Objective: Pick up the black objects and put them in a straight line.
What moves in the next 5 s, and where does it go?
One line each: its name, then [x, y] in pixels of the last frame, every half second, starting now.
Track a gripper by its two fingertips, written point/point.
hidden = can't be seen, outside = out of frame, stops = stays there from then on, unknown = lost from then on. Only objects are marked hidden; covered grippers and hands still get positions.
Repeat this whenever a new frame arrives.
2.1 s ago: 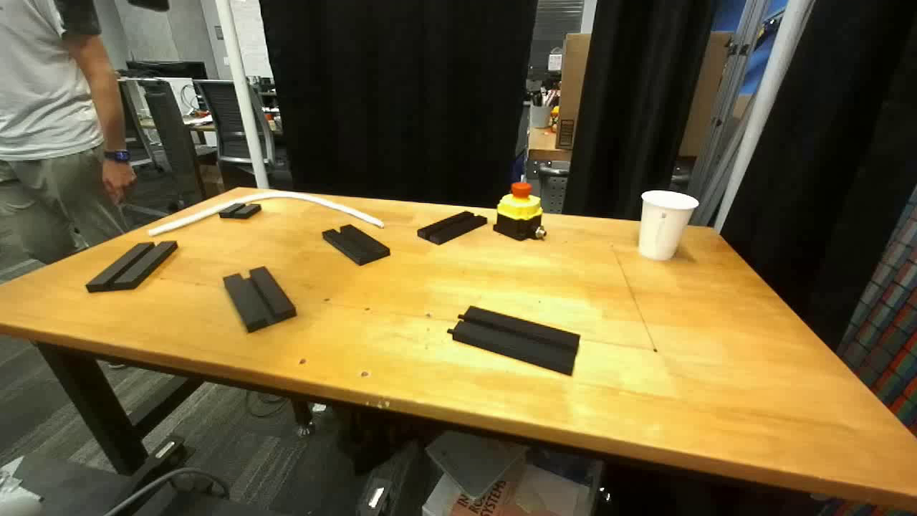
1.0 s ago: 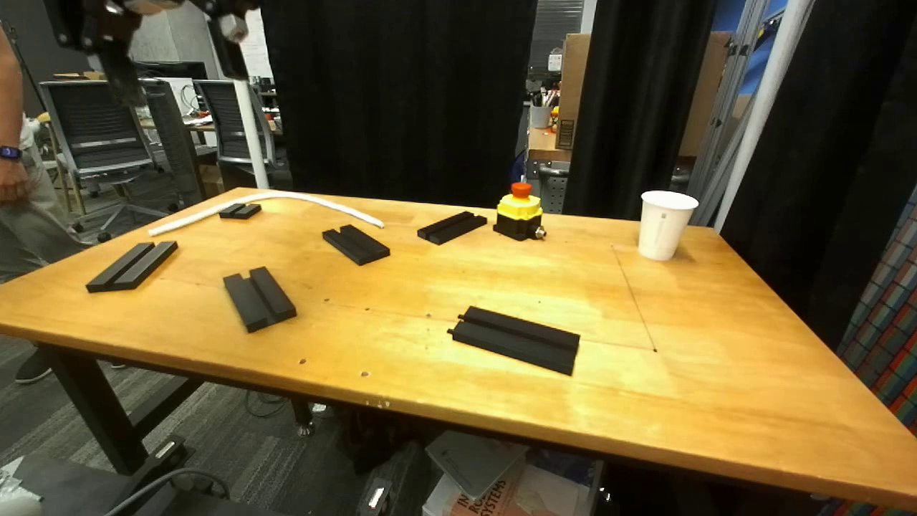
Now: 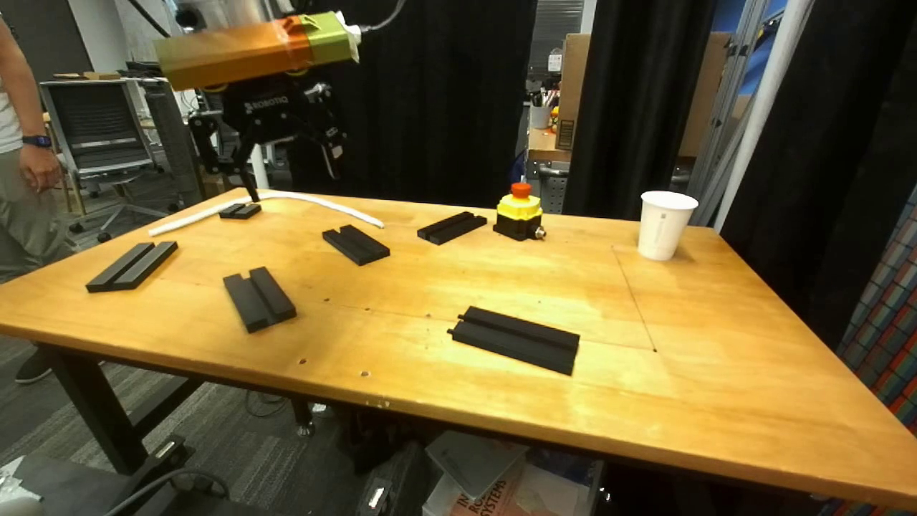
gripper: [333, 174]/[261, 197] [297, 239]/[228, 257] [278, 268]/[212, 283] [290, 278]/[226, 289] [290, 281]/[226, 289] [295, 286]/[232, 295] [305, 288]/[243, 298] [299, 288]/[236, 297] [290, 288]/[227, 298] stops

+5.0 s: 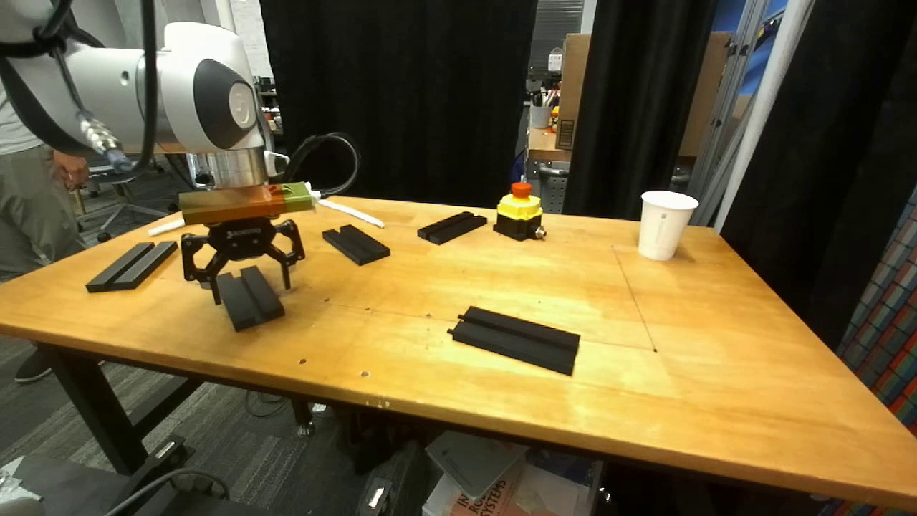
black grooved track piece: [249, 297] [256, 295] [266, 294] [301, 285] [335, 277] [359, 272] [378, 271] [396, 281] [413, 290] [414, 298] [416, 304]
gripper: [285, 285]/[222, 300] [291, 282]/[230, 298] [290, 287]/[244, 300] [291, 288]/[247, 301] [343, 284]/[301, 297] [388, 262]/[350, 276] [395, 268]/[361, 283] [414, 276]/[384, 293] [428, 284]/[401, 302] [429, 290]/[403, 309] [430, 294]/[405, 313]

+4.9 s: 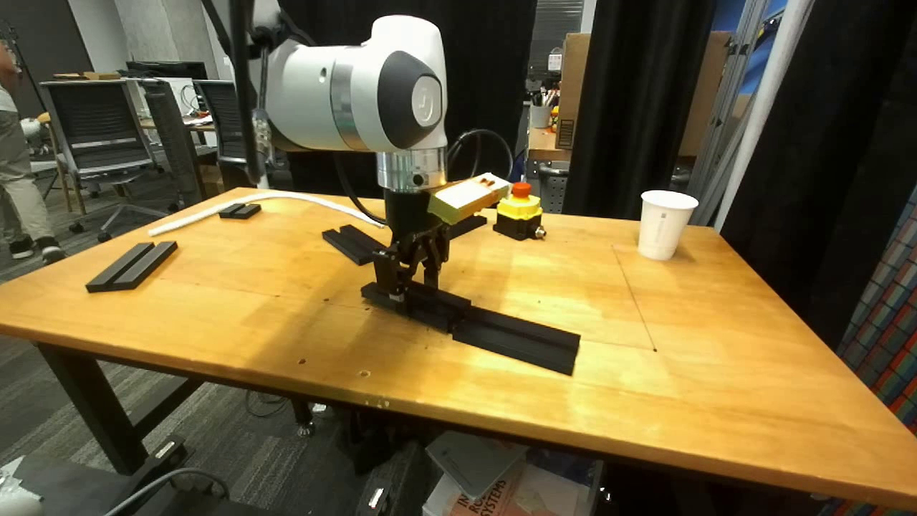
black grooved track piece: [415, 304] [417, 306] [420, 308] [420, 307] [422, 307] [430, 309] [435, 310] stops
black grooved track piece: [516, 340] [519, 341] [523, 342] [525, 341] [528, 341] [533, 344] [535, 349] stops
gripper: [430, 293]/[405, 313] [432, 295]/[408, 315] [434, 299]/[411, 319] [433, 299]/[414, 320] [435, 298]/[416, 320] [442, 298]/[422, 320] [450, 298]/[425, 319] [452, 299]/[425, 319] [457, 301]/[420, 327] [459, 299]/[420, 324] [465, 257]/[427, 277]

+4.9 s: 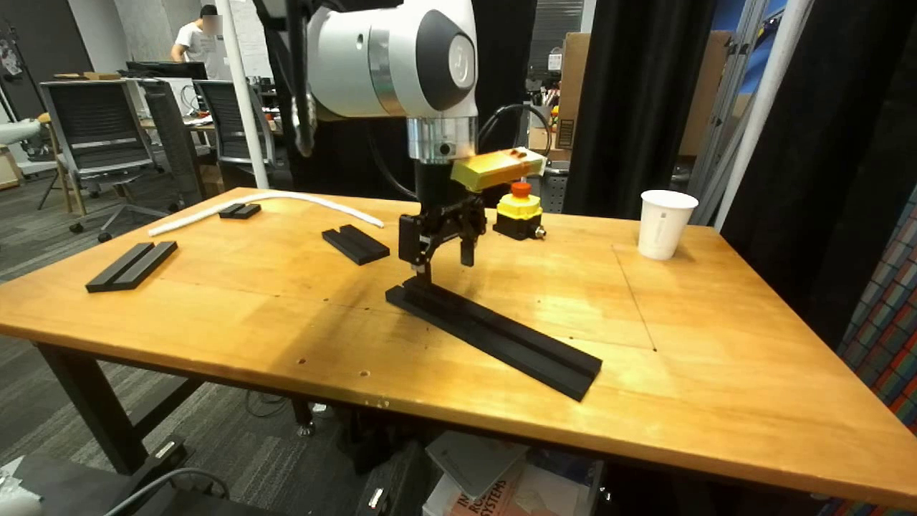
gripper: [466, 265]/[427, 285] [447, 211]/[408, 225] [423, 200]/[382, 212] [410, 216]/[368, 225] [397, 224]/[354, 232] [379, 227]/[335, 235] [376, 236]/[331, 243] [379, 240]/[334, 246] [371, 242]/[327, 249] [365, 245]/[322, 252] [364, 246]/[332, 251]

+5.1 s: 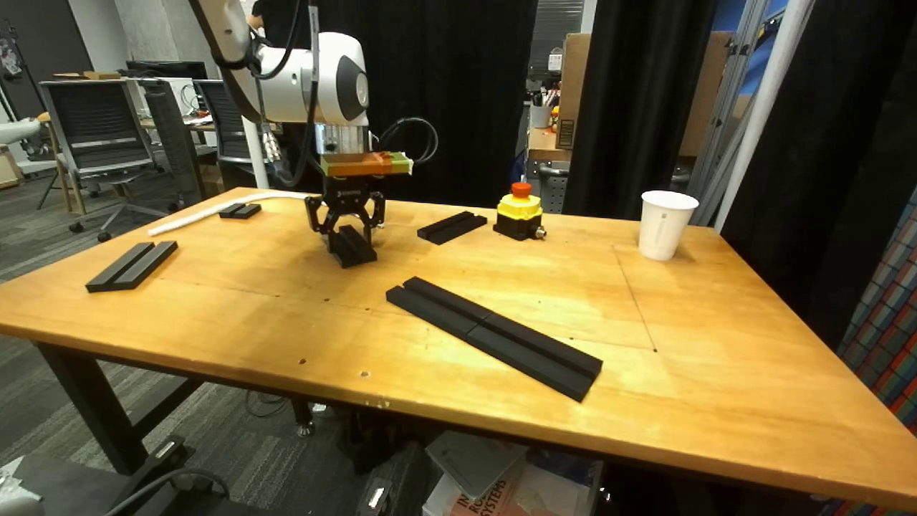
black grooved track piece: [438, 308] [438, 308] [438, 308] [439, 308] [442, 309] [445, 309] [450, 310] [456, 311] stops
black grooved track piece: [534, 355] [534, 355] [534, 355] [536, 356] [539, 358] [541, 360] [546, 363] [552, 367] stops
black grooved track piece: [351, 247] [363, 252] [361, 261] [364, 267] [370, 270] [372, 272] [378, 272] [387, 270] stops
gripper: [367, 246]/[334, 251] [380, 251]/[347, 257] [379, 260]/[347, 268] [384, 267]/[352, 275] [391, 268]/[361, 278] [393, 268]/[365, 279] [398, 268]/[370, 279] [409, 266]/[381, 278] [411, 259]/[383, 272] [413, 265]/[384, 277] [413, 267]/[384, 279]

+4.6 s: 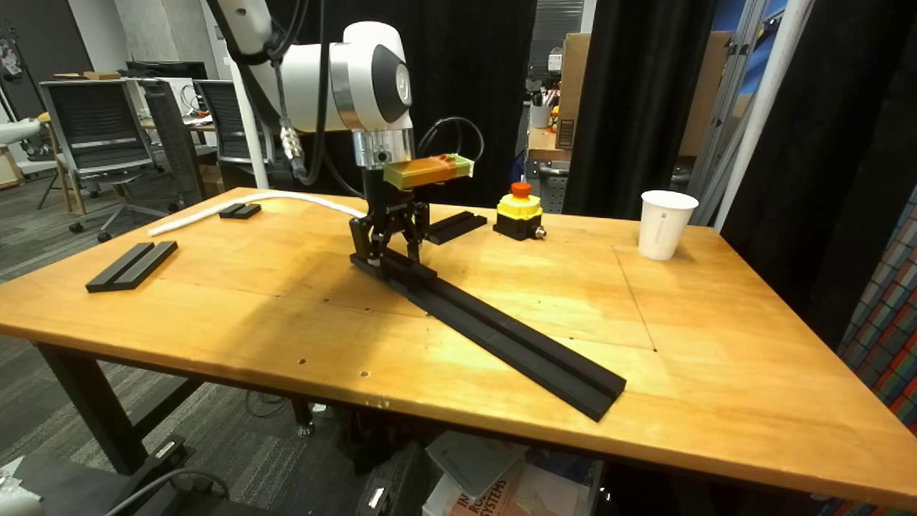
black grooved track piece: [555, 368] [556, 370] [561, 371] [566, 372] [569, 373] stops
gripper: [413, 266]/[384, 278] [413, 267]/[384, 280] [413, 270]/[384, 281] [421, 269]/[392, 280] [422, 271]/[394, 281] [422, 271]/[394, 281] [422, 270]/[394, 280] [427, 271]/[397, 280] [431, 272]/[402, 281] [438, 269]/[397, 281] [439, 268]/[398, 279]

